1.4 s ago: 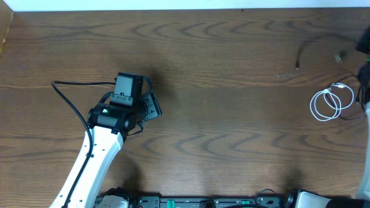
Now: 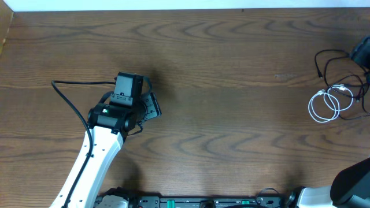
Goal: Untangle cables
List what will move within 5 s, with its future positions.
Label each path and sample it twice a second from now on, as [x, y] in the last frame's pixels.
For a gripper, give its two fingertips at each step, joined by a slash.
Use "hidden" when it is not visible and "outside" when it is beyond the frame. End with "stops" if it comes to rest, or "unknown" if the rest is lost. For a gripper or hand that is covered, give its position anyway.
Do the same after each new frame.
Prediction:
robot's left gripper: [139, 109]/[157, 103] [153, 87]/[171, 86] [131, 125]/[152, 123] [124, 134]/[147, 131] [108, 144]/[140, 142] stops
robot's right gripper: [357, 46]/outside [278, 41]/[300, 44] [247, 89]/[275, 85] [247, 100]/[275, 97] [268, 115]/[302, 110] [271, 146]/[304, 142] [272, 146]/[305, 142] [277, 118]/[313, 112] [279, 109]/[316, 106] [282, 110]/[318, 108] [273, 118]/[306, 114]

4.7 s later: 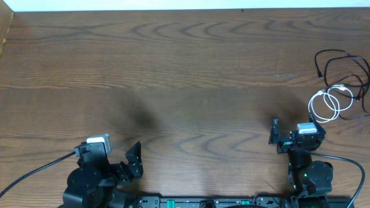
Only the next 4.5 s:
robot's left gripper: [107, 145]/[139, 143] [107, 145]/[139, 143] [107, 145]/[139, 143] [108, 146]/[138, 143] [108, 119]/[135, 115] [109, 116]/[139, 117] stops

